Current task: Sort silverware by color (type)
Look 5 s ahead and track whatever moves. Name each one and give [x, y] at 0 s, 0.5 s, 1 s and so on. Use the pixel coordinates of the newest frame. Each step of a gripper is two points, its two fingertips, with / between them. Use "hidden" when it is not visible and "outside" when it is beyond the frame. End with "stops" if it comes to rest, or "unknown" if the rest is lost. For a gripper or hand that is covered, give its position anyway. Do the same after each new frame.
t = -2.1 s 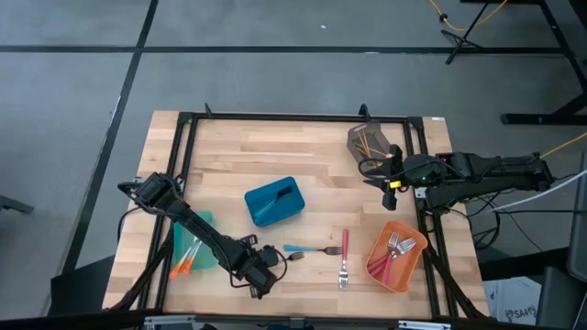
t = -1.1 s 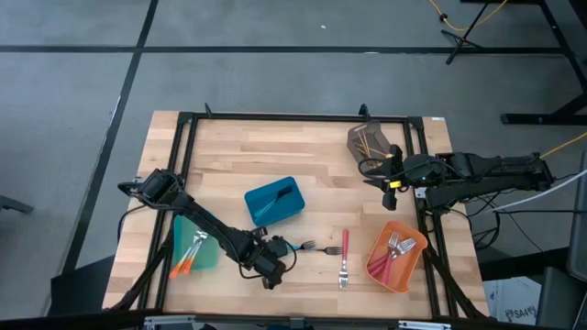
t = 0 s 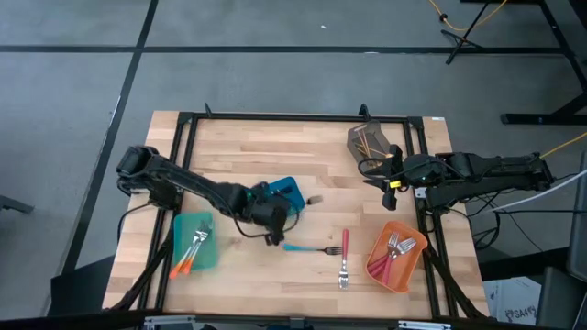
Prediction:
blue-handled fork: [293, 205] [266, 204] [268, 202] [271, 201] [275, 203] stops
robot's left gripper: [284, 214]/[284, 217] [254, 211]/[255, 214] [257, 211]/[258, 214] [259, 206]/[260, 209] [260, 201]/[261, 204] [260, 200]/[262, 202] [260, 199]/[262, 201] [259, 197]/[263, 203] [270, 196]/[273, 202] [309, 208]/[311, 215] [298, 230]/[299, 238]

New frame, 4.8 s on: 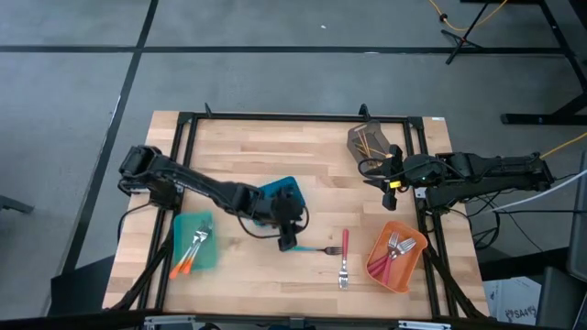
robot's left gripper: [303, 219]/[305, 226] [297, 239]/[297, 247] [310, 234]/[310, 241] [326, 225]/[327, 233] [320, 236]/[320, 244] [319, 242]/[319, 250] [319, 243]/[318, 250] [322, 241]/[322, 248] [322, 241]/[322, 248] [322, 242]/[322, 249] [320, 249]/[319, 257]

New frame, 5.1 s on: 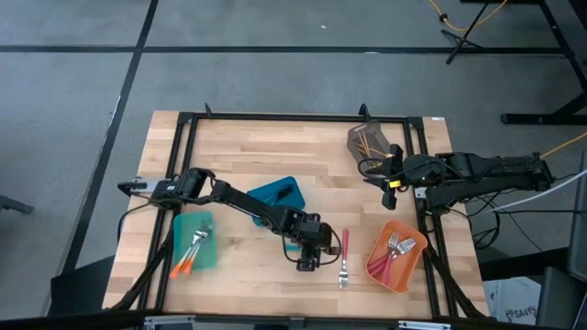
blue-handled fork: [313, 249] [313, 249] [313, 249] [313, 248] [313, 246] [313, 246] [314, 234] [315, 222] [300, 206] [279, 199] [268, 197]
robot's left gripper: [321, 248]/[320, 256] [321, 248]/[320, 256] [318, 247]/[318, 254] [318, 246]/[318, 250] [318, 248]/[318, 249] [318, 247]/[318, 248] [324, 243]/[325, 244] [329, 228]/[329, 229] [299, 200]/[299, 201] [279, 193]/[279, 194] [267, 194]/[267, 194]

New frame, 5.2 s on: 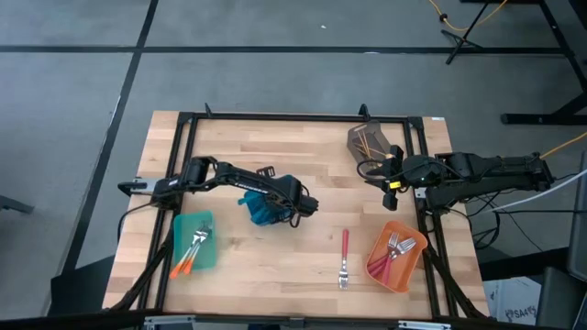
robot's left gripper: [264, 192]/[264, 192] [266, 192]/[267, 193] [268, 190]/[269, 195] [267, 194]/[268, 199] [289, 182]/[289, 188] [261, 146]/[262, 152] [232, 169]/[234, 175] [239, 186]/[240, 191] [240, 191]/[241, 196] stops
robot's right gripper: [366, 181]/[367, 175] [366, 181]/[367, 175] [366, 181]/[367, 175] [366, 181]/[367, 175] [365, 185]/[367, 179] [356, 188]/[357, 183] [339, 199]/[341, 196] [332, 221]/[336, 219] [338, 247]/[344, 245] [343, 256]/[349, 254] [343, 259]/[349, 257]

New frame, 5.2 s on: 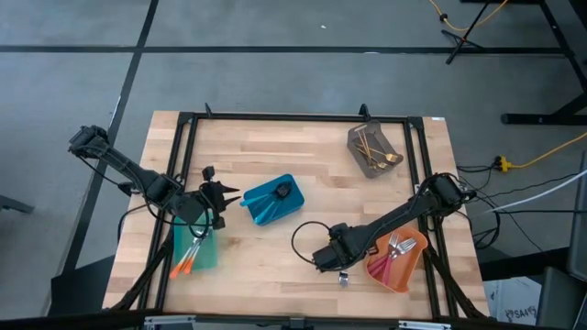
pink-handled fork: [344, 259] [344, 259] [343, 259] [341, 259] [341, 259] [339, 259] [338, 259] [333, 258] [330, 256] [350, 263] [380, 258]
robot's right gripper: [343, 259]/[349, 257] [342, 260]/[348, 258] [338, 262]/[344, 260] [337, 262]/[343, 260] [337, 262]/[343, 260] [339, 261]/[340, 260] [339, 261]/[340, 260] [329, 259]/[329, 259] [333, 256]/[333, 255] [354, 258]/[353, 257] [380, 256]/[379, 255]

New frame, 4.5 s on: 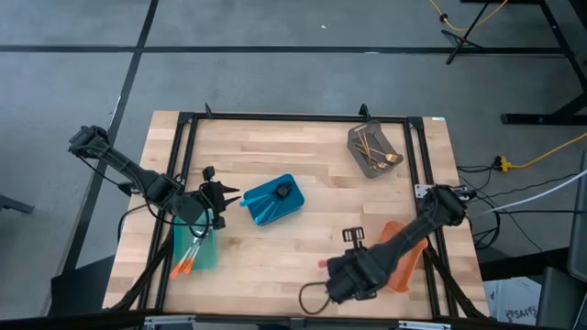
pink-handled fork: [350, 263] [380, 258] [395, 254] stops
robot's right gripper: [354, 258]/[353, 257] [380, 256]/[379, 255] [392, 251]/[392, 250] [391, 255]/[391, 254] [393, 257]/[392, 256] [393, 257]/[393, 256] [393, 258]/[392, 257] [394, 260]/[393, 259] [392, 259]/[390, 256] [391, 258]/[387, 252] [396, 261]/[393, 257]

